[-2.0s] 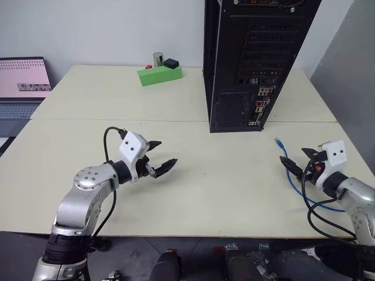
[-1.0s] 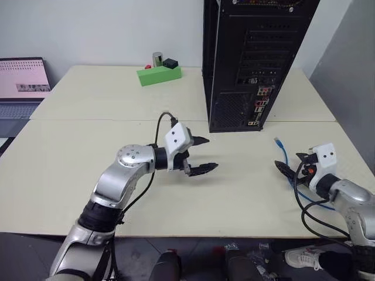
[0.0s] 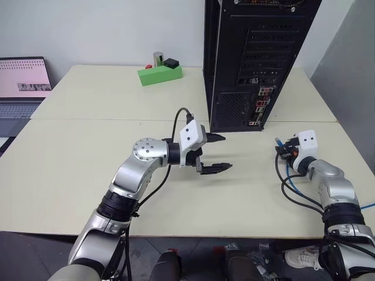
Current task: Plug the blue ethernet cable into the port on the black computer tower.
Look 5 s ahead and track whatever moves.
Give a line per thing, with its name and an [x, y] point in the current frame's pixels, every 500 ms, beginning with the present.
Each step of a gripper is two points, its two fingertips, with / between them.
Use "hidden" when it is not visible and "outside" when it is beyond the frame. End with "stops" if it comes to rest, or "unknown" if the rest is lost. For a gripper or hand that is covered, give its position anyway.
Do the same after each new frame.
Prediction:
blue ethernet cable: [312, 199] [313, 202] [298, 202] [288, 203] [282, 204] [282, 205] [281, 205] [281, 205] [281, 205] [279, 207] [277, 206]
left gripper: [226, 138]/[233, 165] [225, 139]/[232, 166] [211, 146]/[216, 172] [213, 153]/[215, 175] [218, 161]/[218, 175] [217, 165]/[218, 172] [217, 165]/[219, 172] [219, 160]/[219, 173] [218, 165]/[219, 171] [218, 167]/[216, 173] [219, 165]/[216, 172]
right gripper: [277, 148]/[283, 145] [279, 152]/[284, 148] [246, 157]/[248, 152] [228, 164]/[230, 159] [221, 168]/[222, 163] [220, 169]/[222, 164] [221, 170]/[222, 164] [221, 170]/[222, 165] [221, 170]/[223, 165] [223, 173]/[228, 160] [221, 173]/[227, 157]

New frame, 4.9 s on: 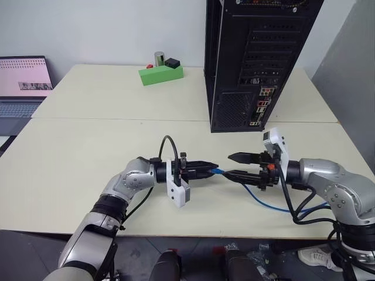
blue ethernet cable: [278, 206] [275, 204] [273, 201] [275, 203] [286, 188] [299, 183] [300, 181] stops
left gripper: [219, 166]/[216, 173] [219, 162]/[216, 169] [220, 157]/[216, 166] [212, 149]/[211, 165] [210, 123]/[226, 143] [218, 109]/[237, 127] [219, 105]/[237, 122] stops
right gripper: [221, 174]/[227, 157] [219, 170]/[224, 160] [217, 166]/[221, 162] [219, 168]/[223, 164] [245, 136]/[249, 131] [262, 116]/[266, 112] [262, 113]/[267, 109] [261, 110]/[266, 106] stops

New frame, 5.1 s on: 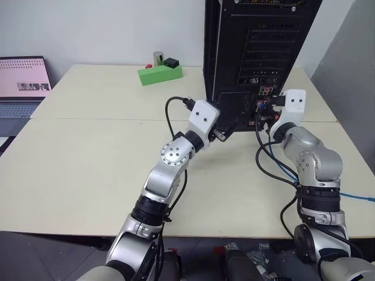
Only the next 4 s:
blue ethernet cable: [298, 179] [297, 180] [297, 180] [298, 180] [297, 179] [292, 177] [289, 175] [289, 175] [290, 177]
left gripper: [220, 105]/[238, 121] [220, 105]/[238, 121] [220, 105]/[238, 121] [220, 105]/[238, 121] [220, 105]/[239, 120] [216, 101]/[239, 118] [214, 97]/[239, 115] stops
right gripper: [260, 110]/[265, 106] [259, 110]/[264, 106] [259, 109]/[264, 105] [259, 109]/[265, 105] [258, 109]/[264, 104] [256, 108]/[262, 104] stops

